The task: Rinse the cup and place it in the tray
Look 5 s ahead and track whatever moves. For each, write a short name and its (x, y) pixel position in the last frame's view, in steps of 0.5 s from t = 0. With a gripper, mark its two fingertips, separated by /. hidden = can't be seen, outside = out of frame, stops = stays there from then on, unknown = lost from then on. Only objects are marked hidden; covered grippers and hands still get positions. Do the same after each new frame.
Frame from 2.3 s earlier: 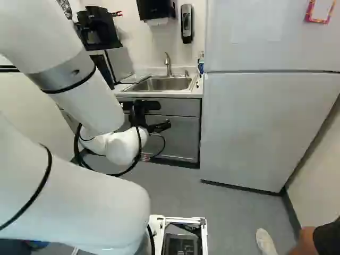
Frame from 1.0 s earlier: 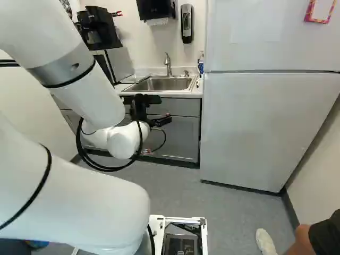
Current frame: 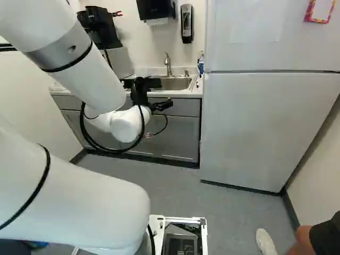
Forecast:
black robot gripper: (141, 99)/(169, 99) (142, 91)/(171, 91) (142, 83)/(171, 83) (143, 77)/(171, 76) (143, 71)/(172, 70) (143, 64)/(172, 63) (143, 59)/(173, 58) (143, 54)/(173, 54) (143, 50)/(173, 50) (143, 46)/(172, 46) (142, 42)/(172, 41)

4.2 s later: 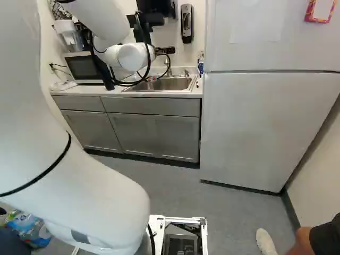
metal faucet handle: (167, 55) (167, 55) (167, 55) (167, 55) (167, 55) (167, 56) (171, 56) (182, 56) (195, 56) (207, 57) (203, 58)
black robot gripper: (143, 49)/(173, 48) (143, 45)/(172, 44) (142, 40)/(172, 40) (142, 37)/(172, 36) stops

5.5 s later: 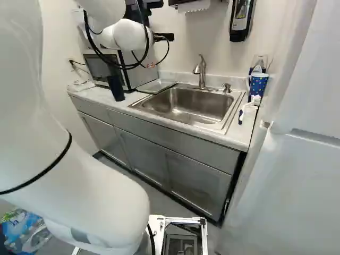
black robot gripper: (142, 37)/(172, 36) (142, 37)/(172, 36) (146, 37)/(175, 37) (151, 40)/(179, 40) (158, 46)/(185, 46) (164, 53)/(191, 53) (172, 57)/(198, 57) (176, 55)/(201, 56) (176, 54)/(202, 54) (176, 52)/(202, 51) (176, 51)/(202, 50)

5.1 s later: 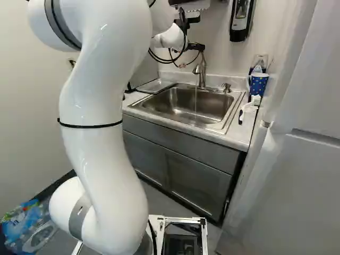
black robot gripper: (176, 50)/(202, 50) (176, 50)/(203, 50) (180, 52)/(207, 52) (185, 58)/(212, 58) (183, 65)/(212, 67) (179, 73)/(211, 76) (175, 81)/(210, 85) (175, 81)/(210, 86) (181, 73)/(210, 77) (185, 66)/(211, 68) (185, 62)/(210, 62)

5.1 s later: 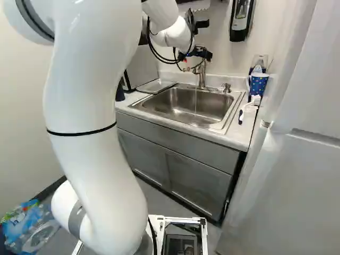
black robot gripper: (185, 61)/(209, 61) (181, 60)/(205, 60) (178, 58)/(202, 58) (177, 56)/(201, 56) (178, 56)/(202, 56) (181, 59)/(205, 59) (185, 63)/(210, 64) (185, 70)/(212, 73) (182, 76)/(212, 80) (177, 78)/(209, 84) (173, 81)/(207, 87)

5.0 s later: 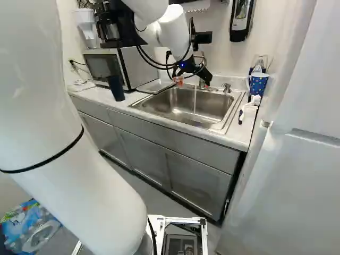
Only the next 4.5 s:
black robot gripper: (173, 81)/(207, 87) (167, 81)/(200, 86) (158, 81)/(190, 84) (149, 83)/(180, 84) (142, 84)/(172, 83) (134, 85)/(163, 83) (126, 86)/(155, 83) (118, 85)/(146, 82) (110, 85)/(138, 81) (107, 85)/(135, 81)

